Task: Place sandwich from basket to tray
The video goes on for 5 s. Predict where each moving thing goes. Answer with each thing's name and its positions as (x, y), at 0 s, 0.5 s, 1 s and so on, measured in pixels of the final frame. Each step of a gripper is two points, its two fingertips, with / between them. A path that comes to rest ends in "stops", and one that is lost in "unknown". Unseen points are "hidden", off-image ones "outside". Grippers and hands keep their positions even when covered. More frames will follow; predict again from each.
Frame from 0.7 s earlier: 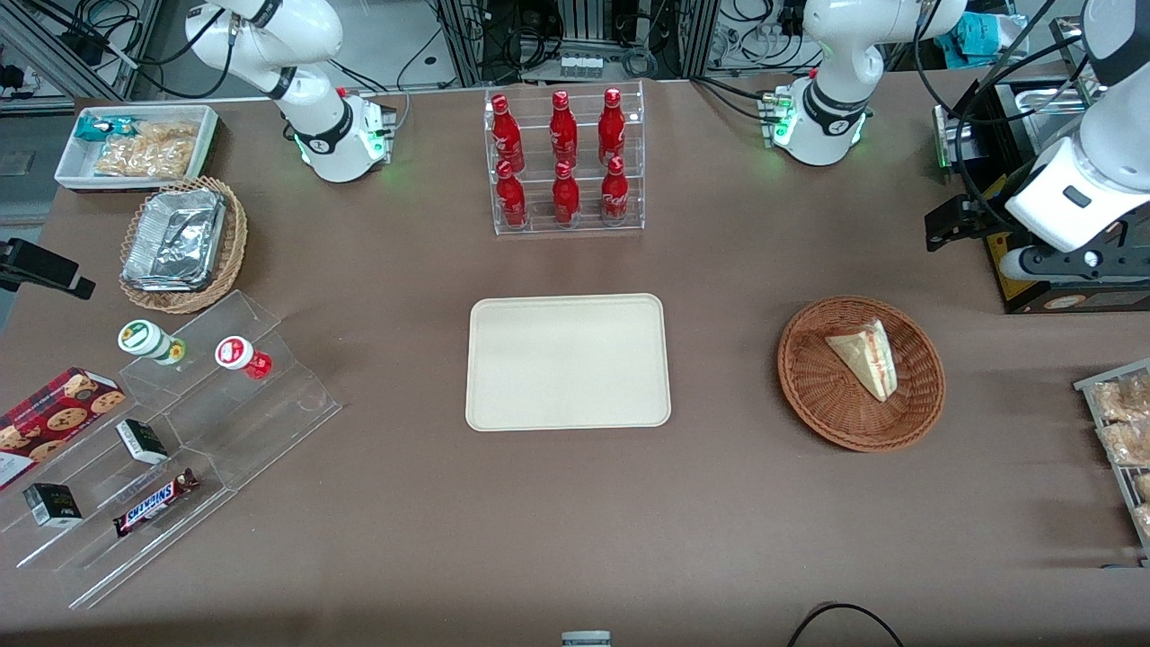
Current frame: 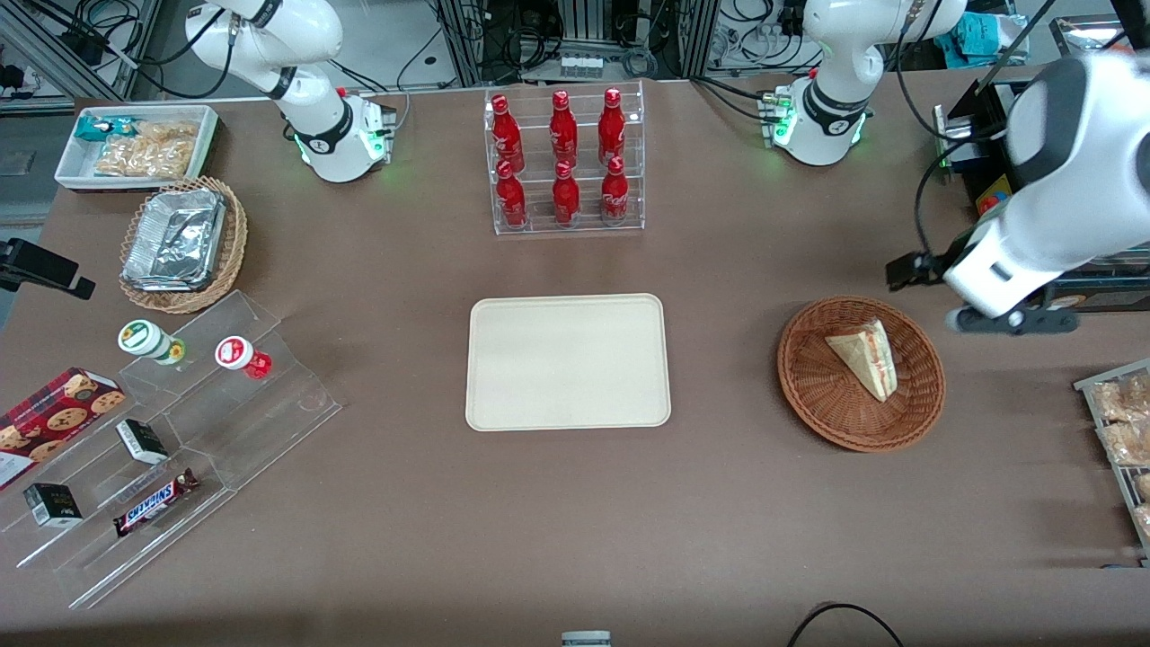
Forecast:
wrapped triangular sandwich: (864, 356) (864, 356) (864, 356) (864, 356) (861, 355) (810, 361) (706, 365) (602, 363) (577, 364) (564, 365) (564, 365)
gripper: (893, 287)/(957, 287) (864, 327)/(917, 320) (869, 353)/(904, 323) (851, 357)/(881, 329) (858, 353)/(870, 342) (816, 335)/(823, 331) (693, 337)/(701, 335) (597, 340)/(605, 339) (565, 345)/(572, 344) (546, 348)/(576, 344) (570, 344)/(619, 332)

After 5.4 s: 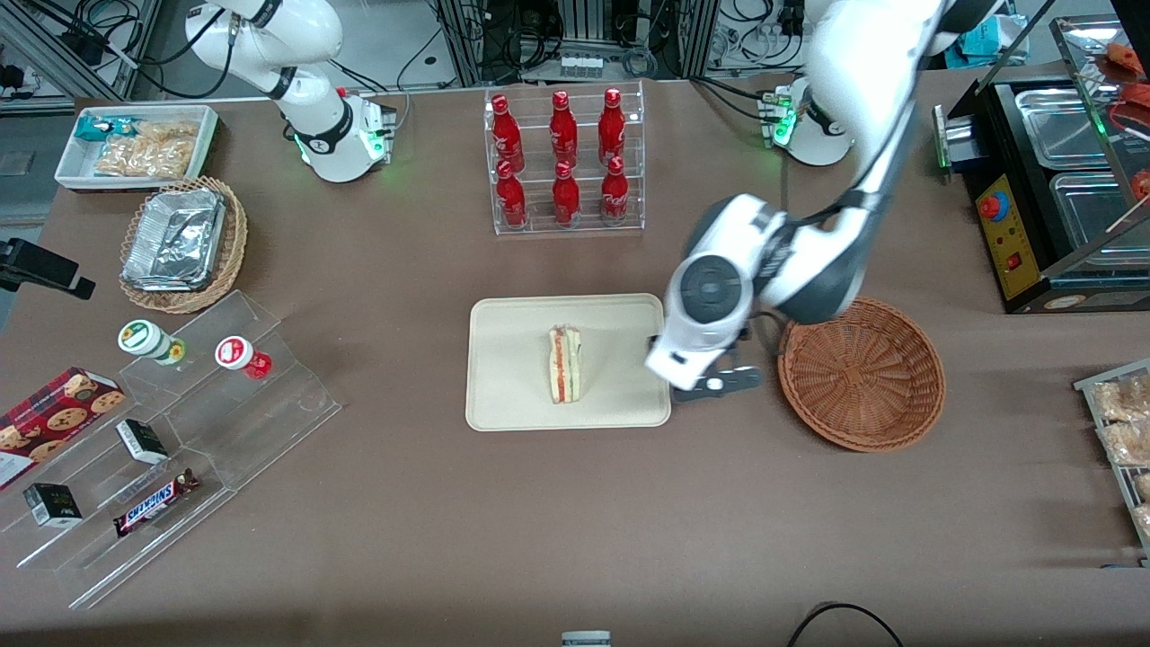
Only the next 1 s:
gripper: (672, 354)/(725, 342) (781, 297)/(841, 294) (895, 263)/(964, 268)

